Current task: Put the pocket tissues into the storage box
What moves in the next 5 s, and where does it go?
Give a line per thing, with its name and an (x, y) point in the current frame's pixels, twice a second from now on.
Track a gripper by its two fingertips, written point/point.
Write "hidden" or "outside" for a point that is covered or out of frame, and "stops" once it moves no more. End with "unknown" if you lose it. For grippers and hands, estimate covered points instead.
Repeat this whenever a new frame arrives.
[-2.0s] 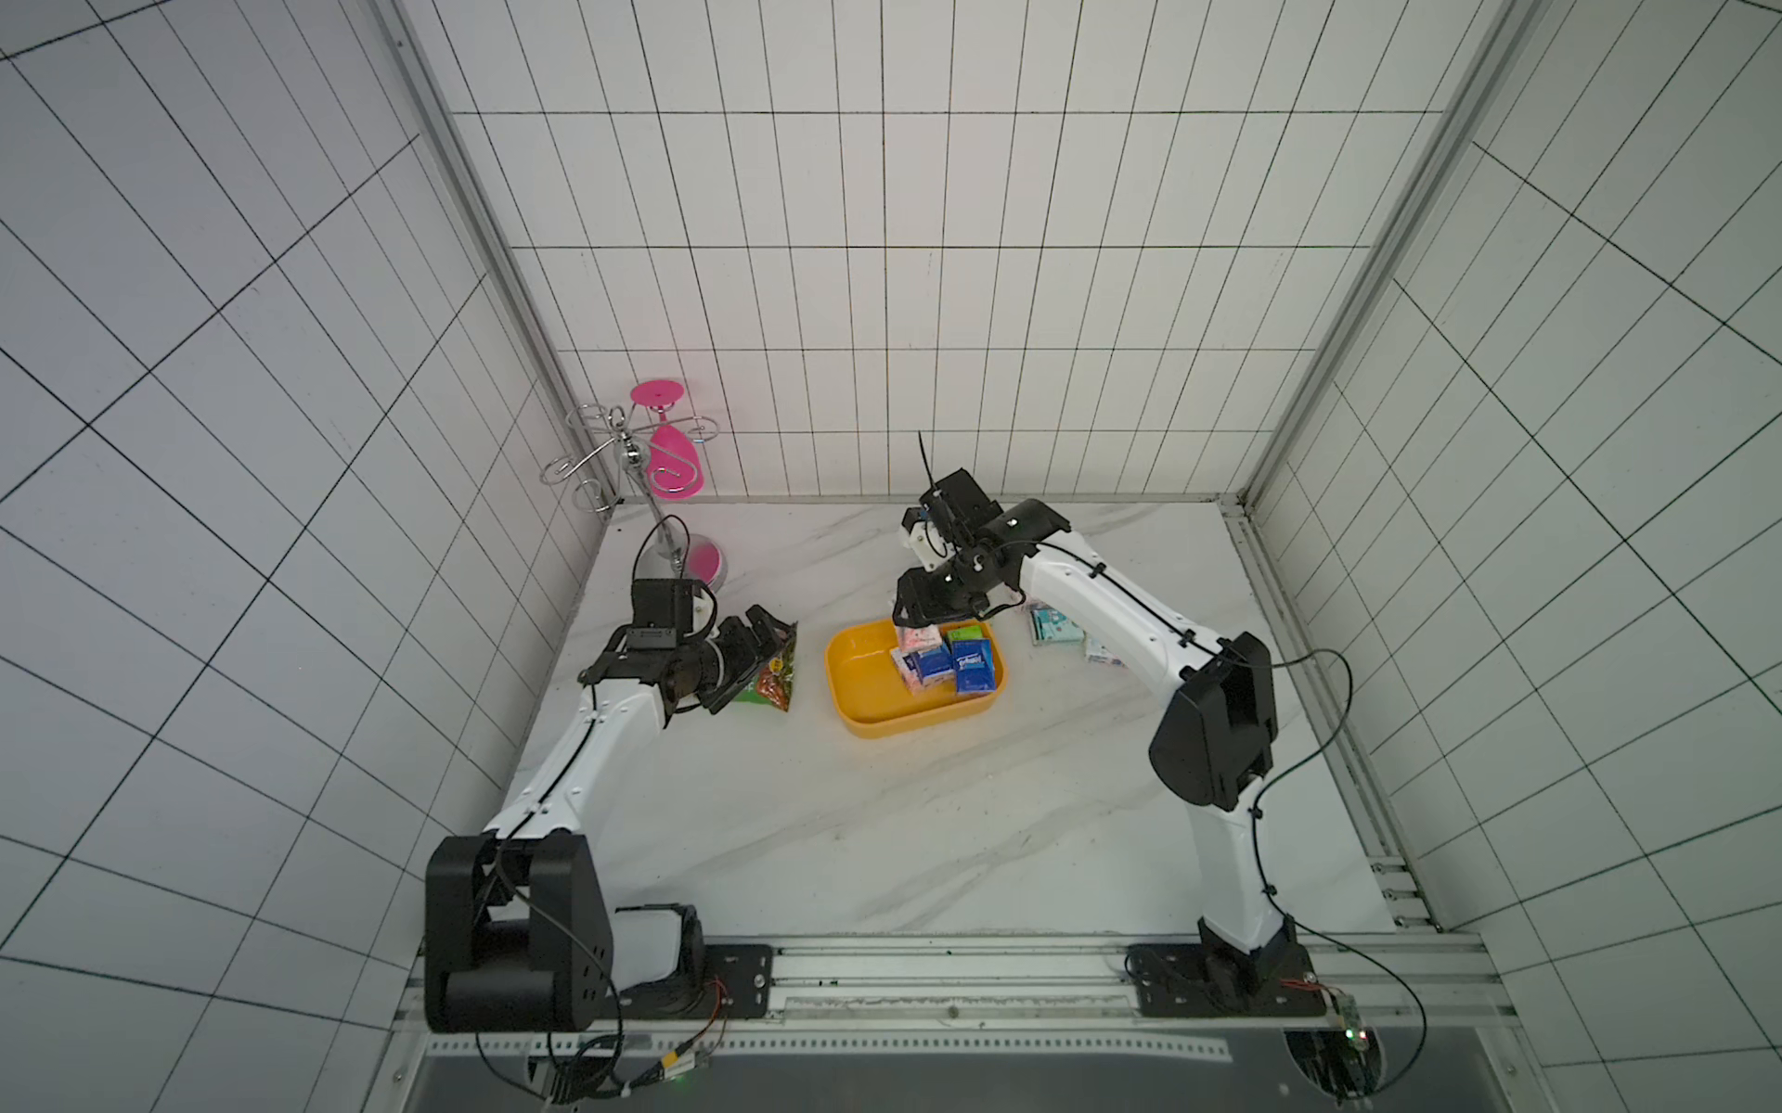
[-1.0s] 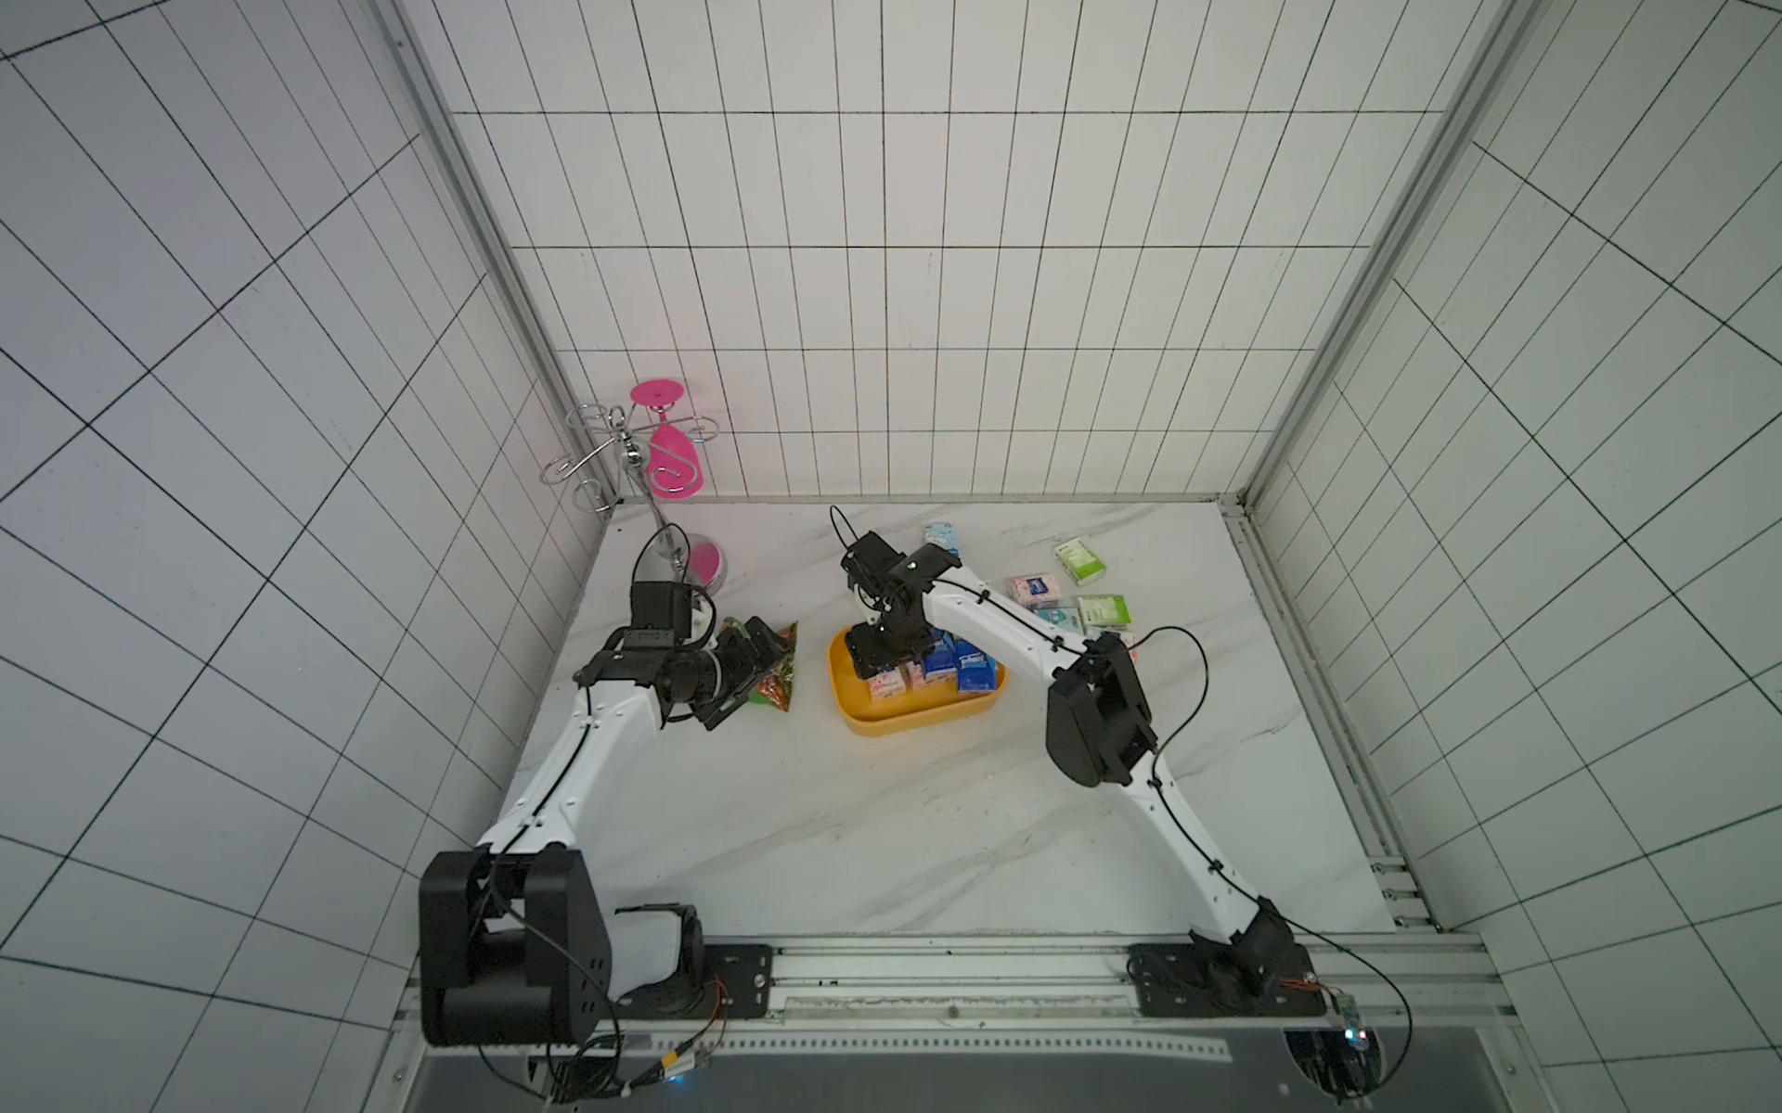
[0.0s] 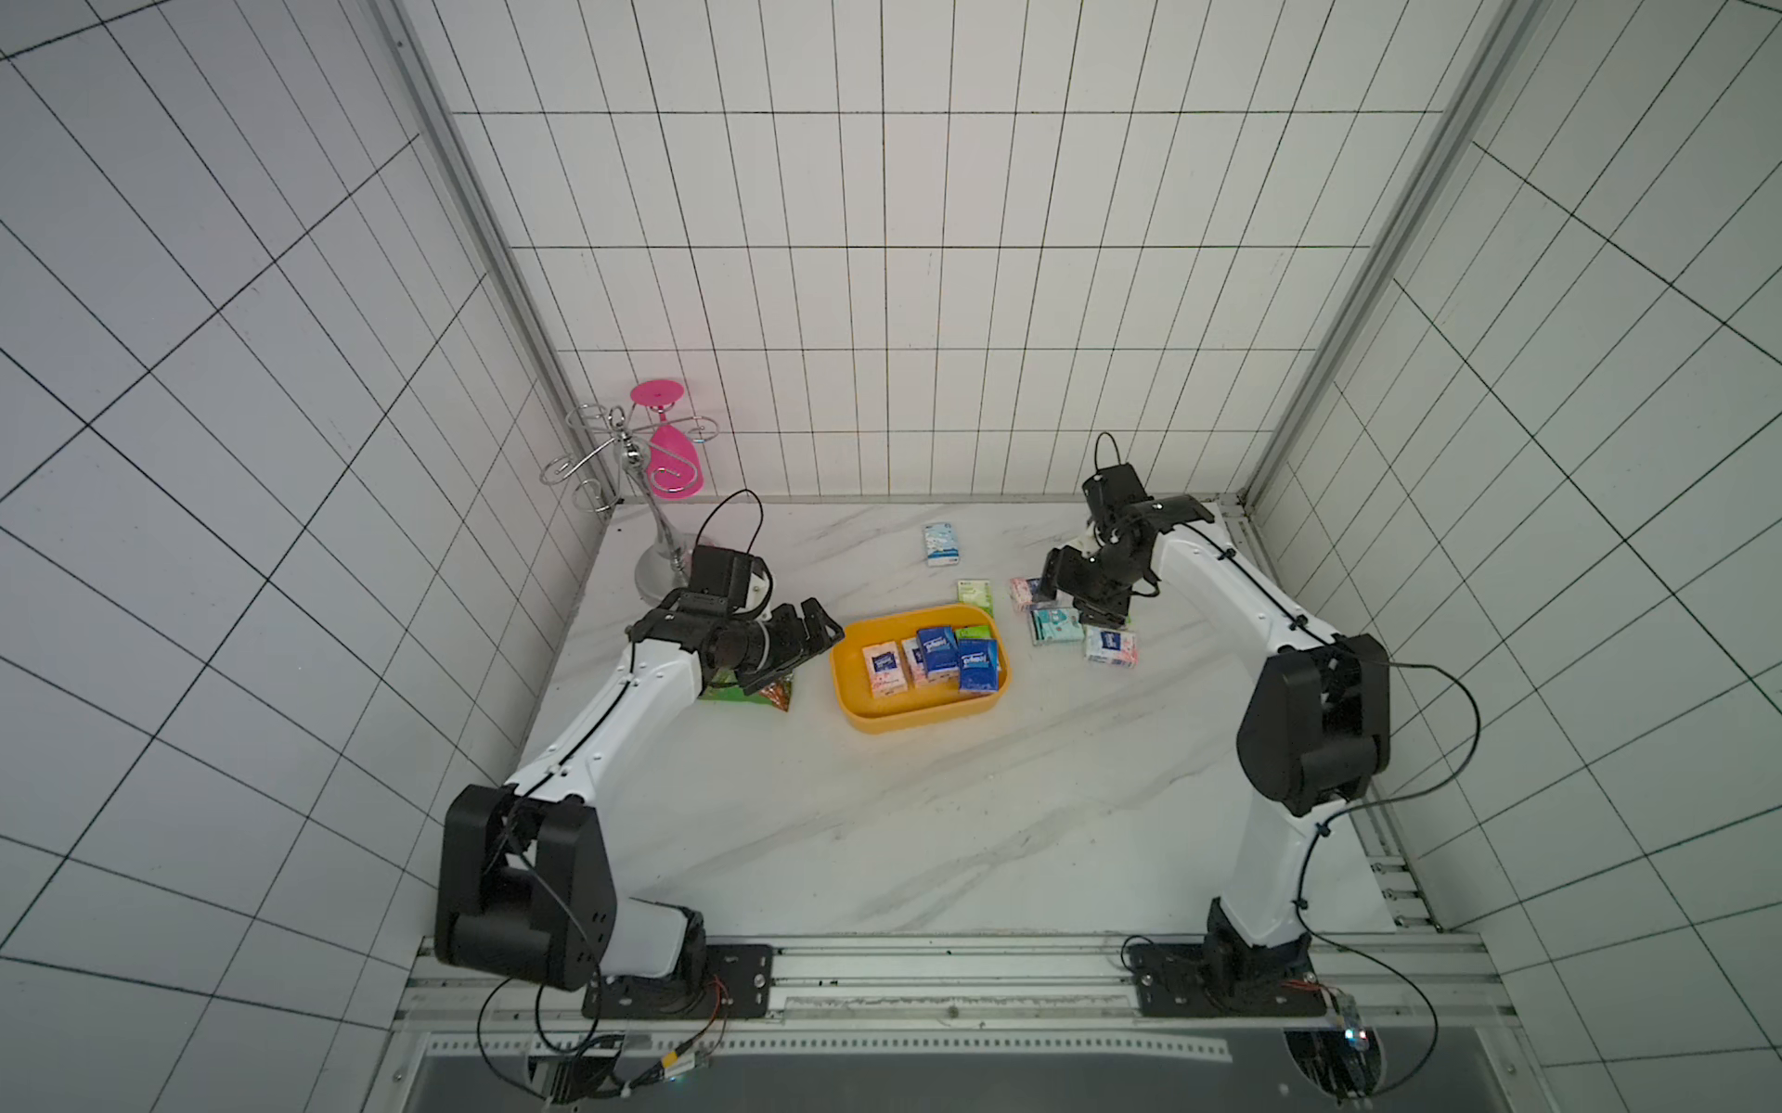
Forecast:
white and blue tissue pack: (1108, 646) (1108, 646) (1108, 644) (1108, 641) (1110, 640) (1111, 640) (1111, 640) (1111, 642) (1115, 646) (1106, 630) (986, 635)
robot's left gripper: (788, 665)/(841, 633) (794, 648)/(845, 616) (776, 667)/(828, 632) (761, 663)/(813, 627) (760, 665)/(812, 630) (758, 667)/(810, 631) (757, 668)/(809, 633) (756, 669)/(807, 634) (754, 669)/(805, 633) (755, 668)/(804, 630) (754, 686)/(800, 644)
robot's right gripper: (1034, 598)/(1078, 618) (1112, 627)/(1144, 669) (1114, 641)/(1132, 685) (1117, 633)/(1130, 678) (1118, 628)/(1130, 672) (1116, 613)/(1128, 658) (1112, 620)/(1124, 663) (1109, 624)/(1120, 662) (1116, 639)/(1127, 665) (1105, 614)/(1126, 638) (968, 595)/(994, 602)

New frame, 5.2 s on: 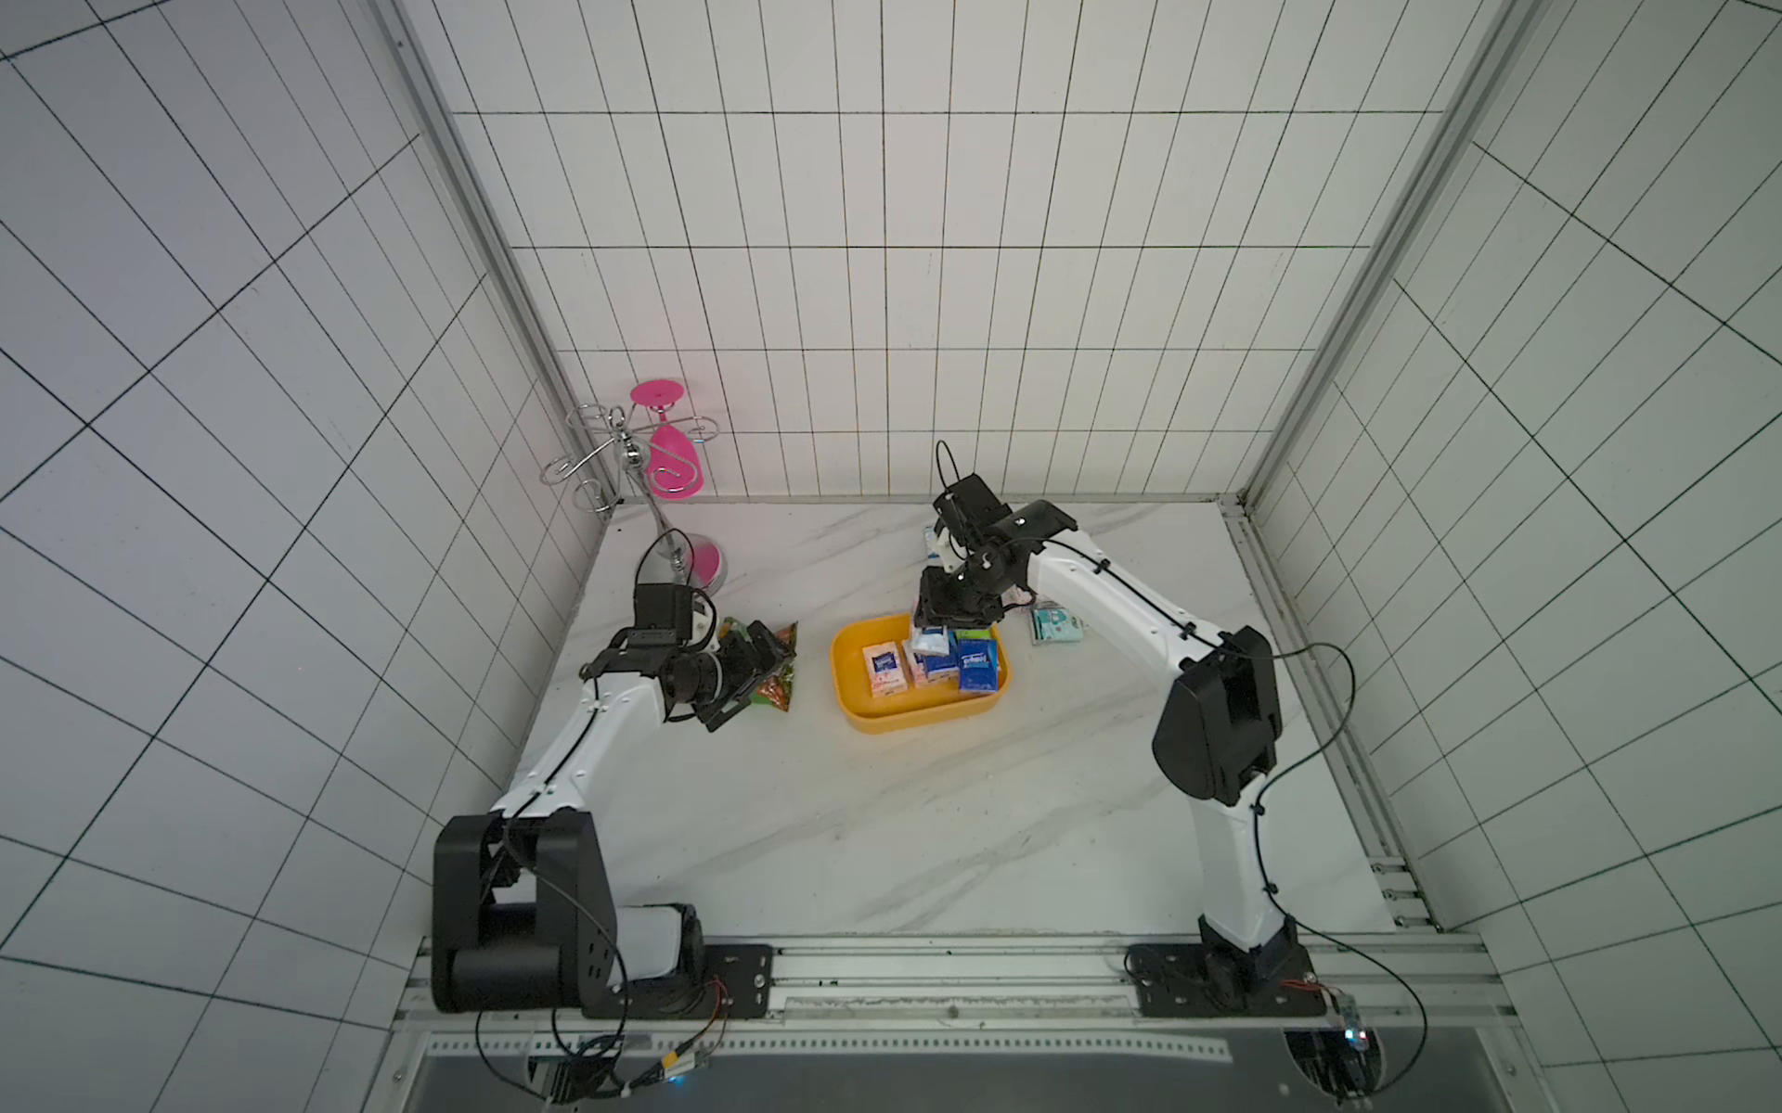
white and blue tissue pack: (930, 637) (903, 656) stops
teal tissue pack: (1055, 623) (1055, 623) (1055, 623) (1055, 623) (1055, 623) (1055, 623) (1055, 622) (1054, 618) (1064, 611) (1032, 601) (959, 618)
robot's left gripper: (749, 698)/(793, 653) (746, 700)/(790, 655) (746, 701)/(790, 656) (755, 677)/(803, 637) (768, 654)/(821, 622) (761, 658)/(816, 629) (757, 659)/(814, 631) (754, 663)/(812, 635) (753, 661)/(811, 634) (754, 669)/(804, 632) (745, 691)/(784, 642)
robot's right gripper: (915, 622)/(942, 624) (886, 649)/(913, 648) (880, 643)/(922, 641) (975, 570)/(1017, 584) (1068, 600)/(1103, 632) (1061, 609)/(1083, 649) (1057, 610)/(1073, 651) (1058, 610)/(1070, 643) (1070, 612)/(1076, 626) (1049, 591)/(1060, 601) (935, 576)/(950, 578)

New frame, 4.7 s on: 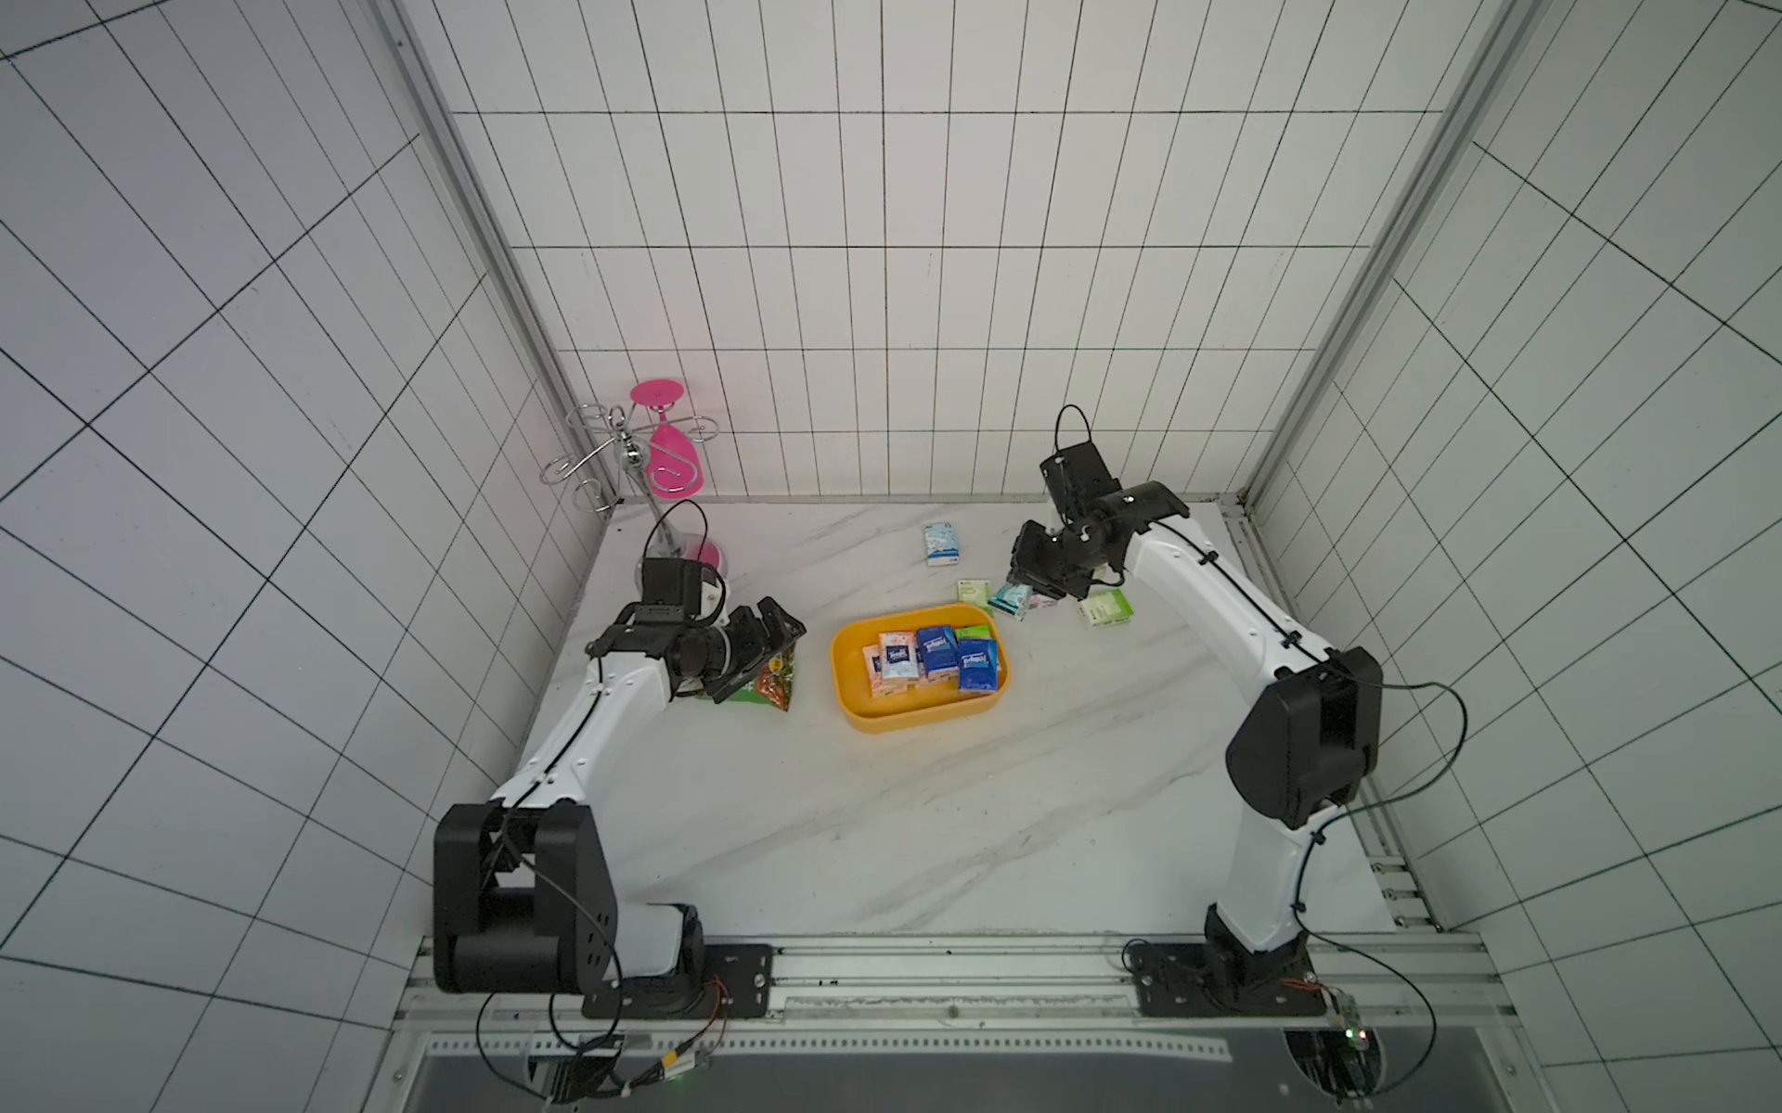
teal tissue pack: (1011, 598) (933, 628) (882, 653) (860, 667) stops
robot's right gripper: (1010, 578)/(1023, 585) (911, 597)/(926, 597) (863, 643)/(878, 638) (843, 654)/(871, 646) (864, 594)/(897, 588) (1010, 559)/(1048, 567) (1110, 590)/(1146, 622) (1101, 598)/(1124, 638) (1100, 588)/(1121, 629) (1095, 581)/(1115, 622) (1096, 596)/(1109, 622)

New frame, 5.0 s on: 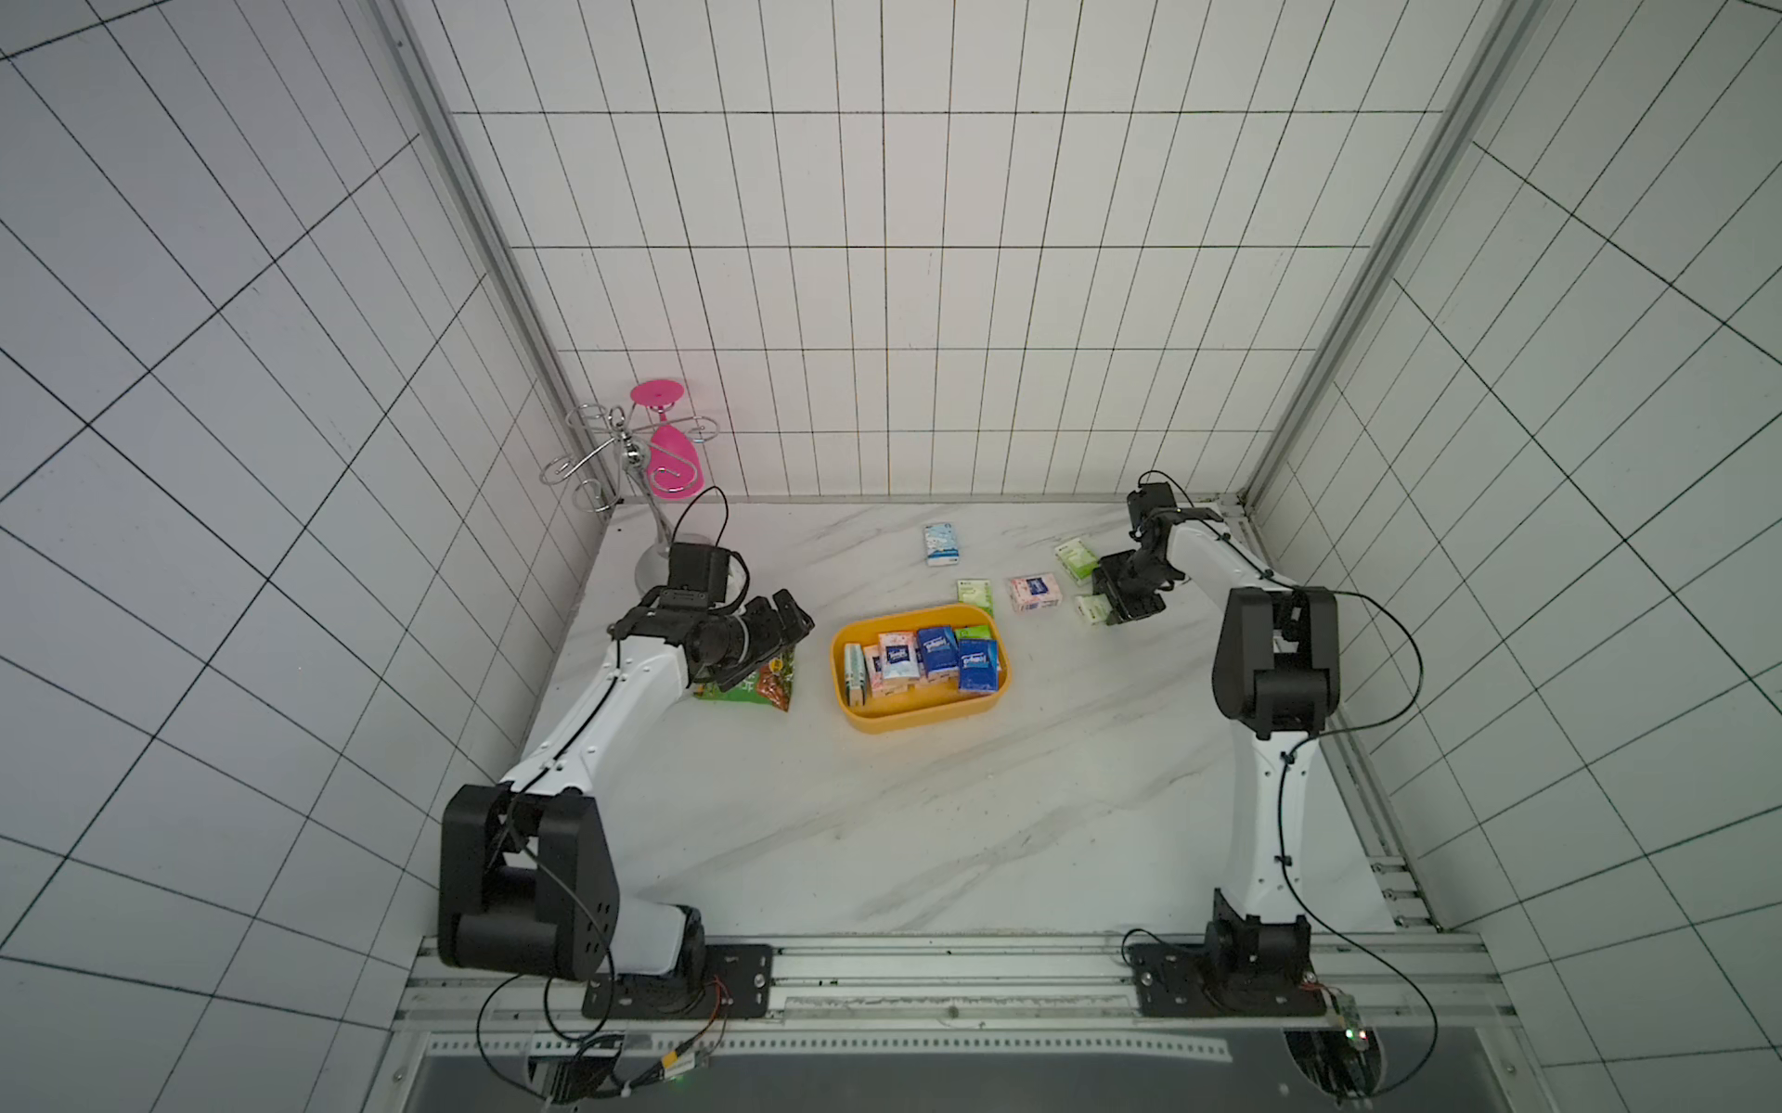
green tissue pack: (1103, 607) (1061, 601) (995, 626) (954, 657) (938, 671) (933, 687) stops
robot's left gripper: (759, 660)/(811, 624) (761, 657)/(809, 619) (767, 663)/(814, 624) (763, 678)/(809, 638) (757, 681)/(804, 641) (756, 682)/(803, 641) (758, 684)/(805, 642) (771, 657)/(820, 619) (792, 619)/(842, 582) (783, 631)/(836, 594) (776, 643)/(829, 604)
robot's right gripper: (1096, 596)/(1109, 622) (1086, 571)/(1106, 592) (979, 608)/(1008, 612) (924, 639)/(953, 632) (915, 651)/(947, 644) (913, 648)/(956, 637) (939, 628)/(982, 623) (1049, 582)/(1091, 601) (1096, 545)/(1137, 567) (1077, 542)/(1124, 555) (1055, 553)/(1105, 556)

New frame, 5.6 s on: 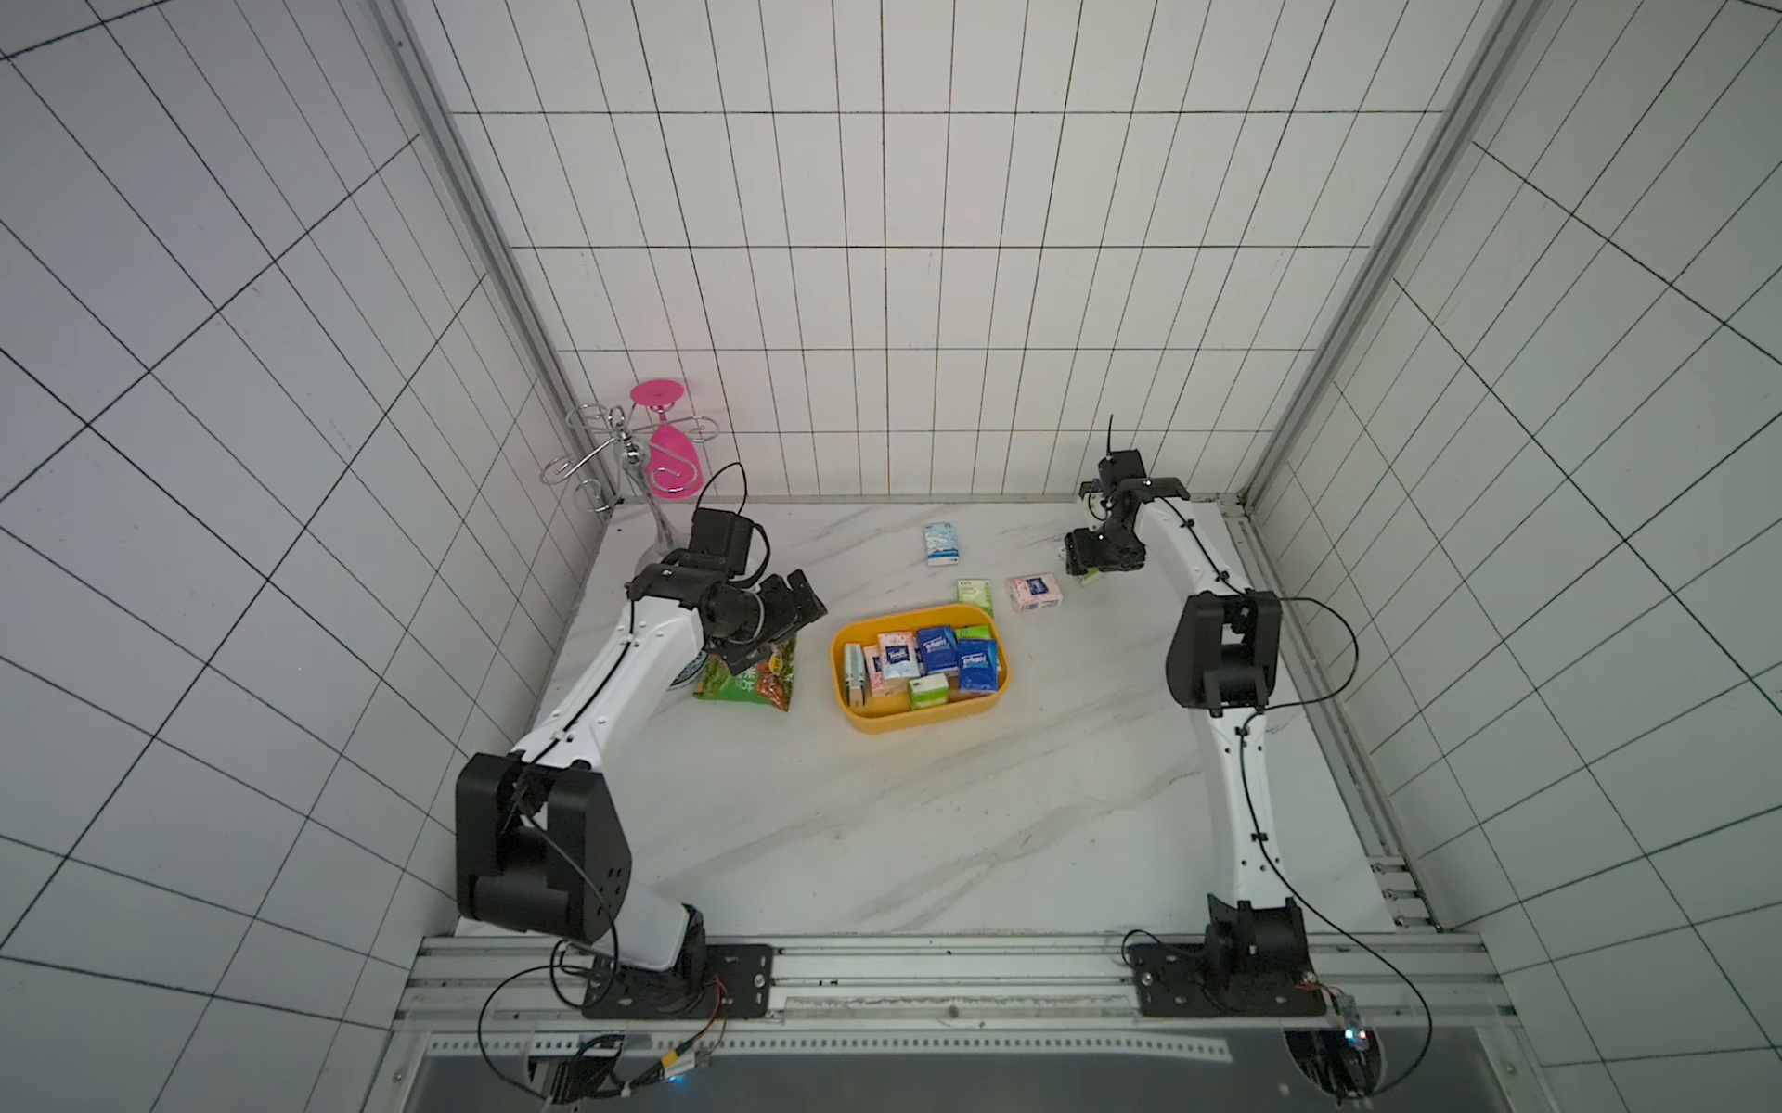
green tissue pack: (1083, 559) (1064, 547) (1045, 534) (928, 589) (893, 639) (884, 684) (883, 702) stops
robot's left gripper: (769, 650)/(824, 611) (753, 660)/(808, 618) (759, 668)/(810, 627) (759, 677)/(810, 636) (746, 673)/(797, 632) (744, 680)/(794, 639) (743, 680)/(794, 640) (755, 665)/(806, 625) (783, 626)/(835, 589) (782, 626)/(832, 585) (758, 652)/(806, 608)
robot's right gripper: (1067, 569)/(1105, 566) (1071, 569)/(1093, 567) (1061, 541)/(1083, 544) (926, 616)/(948, 616) (882, 658)/(905, 657) (867, 669)/(906, 670) (873, 667)/(913, 666) (966, 591)/(1009, 597) (1042, 558)/(1089, 569) (1043, 579)/(1078, 618) (1036, 559)/(1053, 606)

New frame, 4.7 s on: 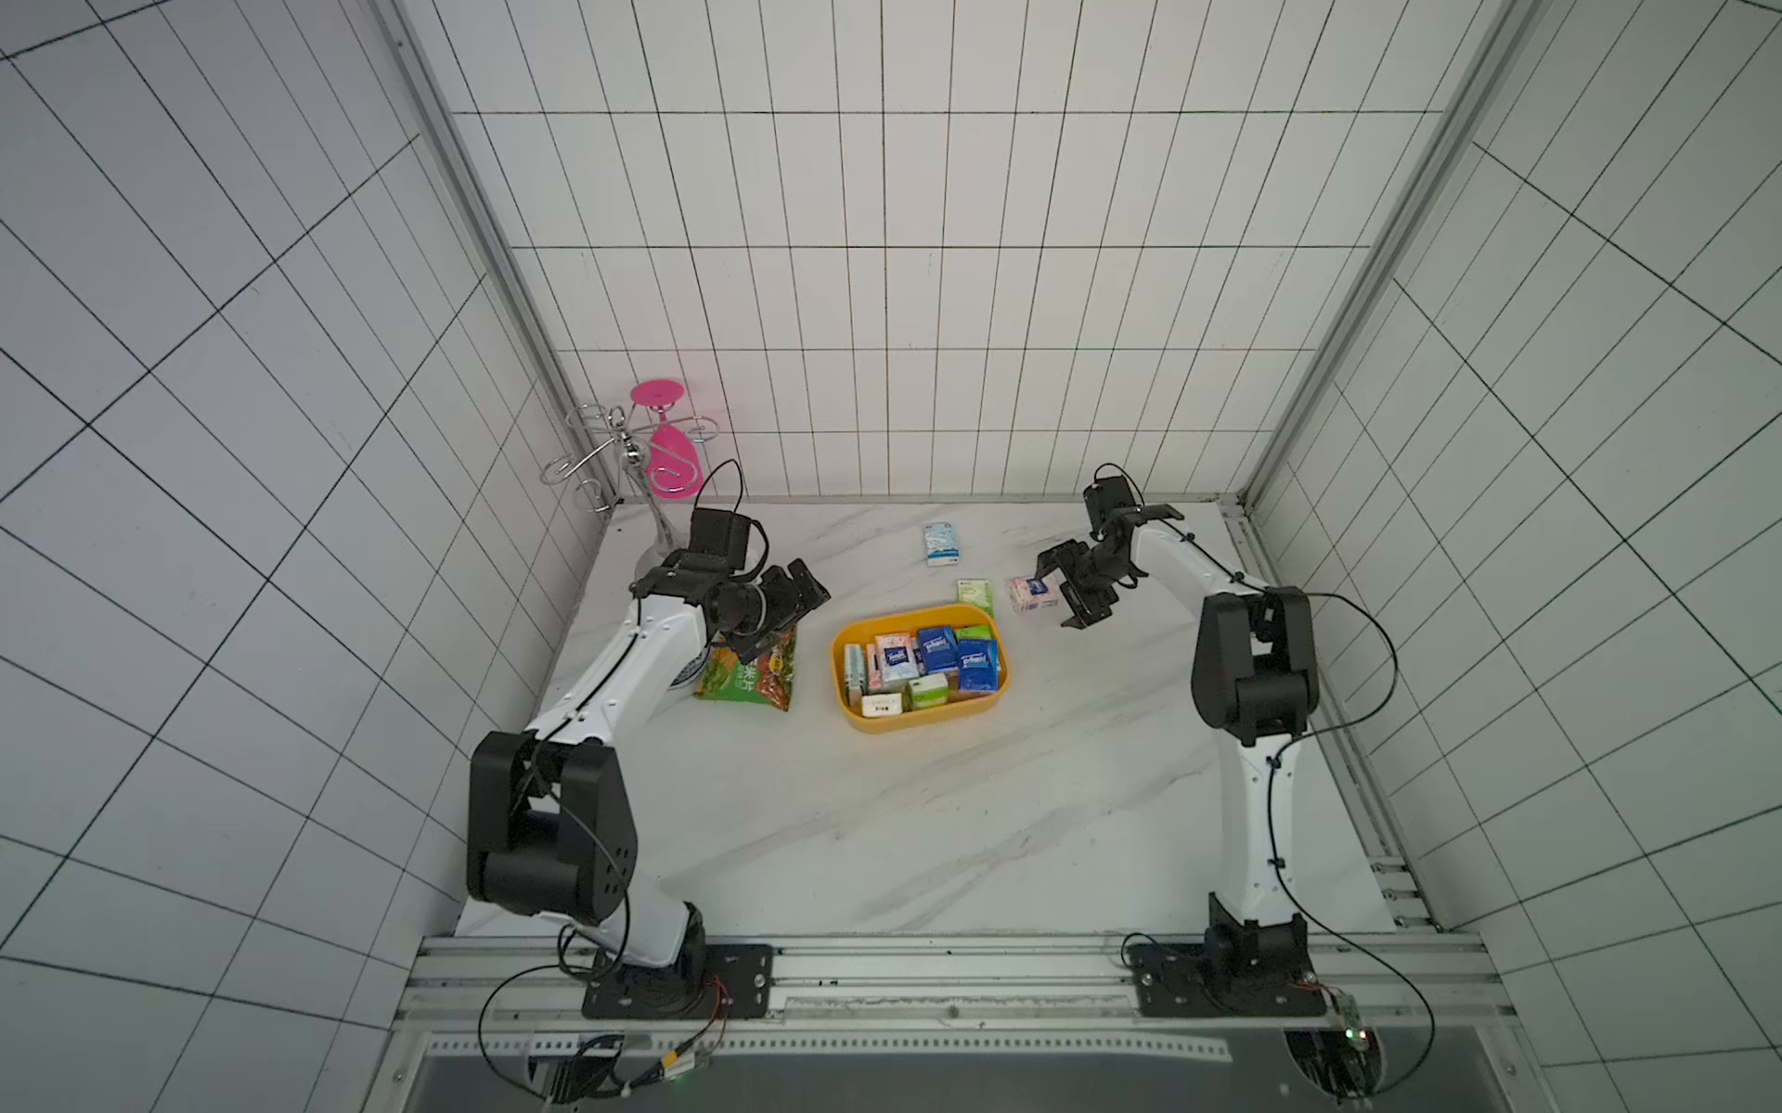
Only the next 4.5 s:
pink tissue pack: (1033, 590) (1030, 587) (1028, 584) (1029, 581) (1030, 578) (1017, 584) (984, 602) (952, 621) (938, 637) (938, 651)
robot's left gripper: (779, 637)/(828, 596) (751, 663)/(797, 617) (751, 659)/(797, 613) (747, 660)/(792, 614) (738, 661)/(783, 613) (735, 663)/(781, 616) (749, 668)/(794, 623) (757, 667)/(802, 624) stops
robot's right gripper: (1037, 578)/(1062, 622) (1035, 559)/(1047, 604) (1033, 565)/(1042, 608) (1033, 572)/(1043, 607) (1037, 574)/(1045, 596) (1042, 570)/(1046, 582) (1041, 549)/(1049, 558) (940, 594)/(949, 596) (927, 616)/(935, 617) (922, 627)/(947, 625)

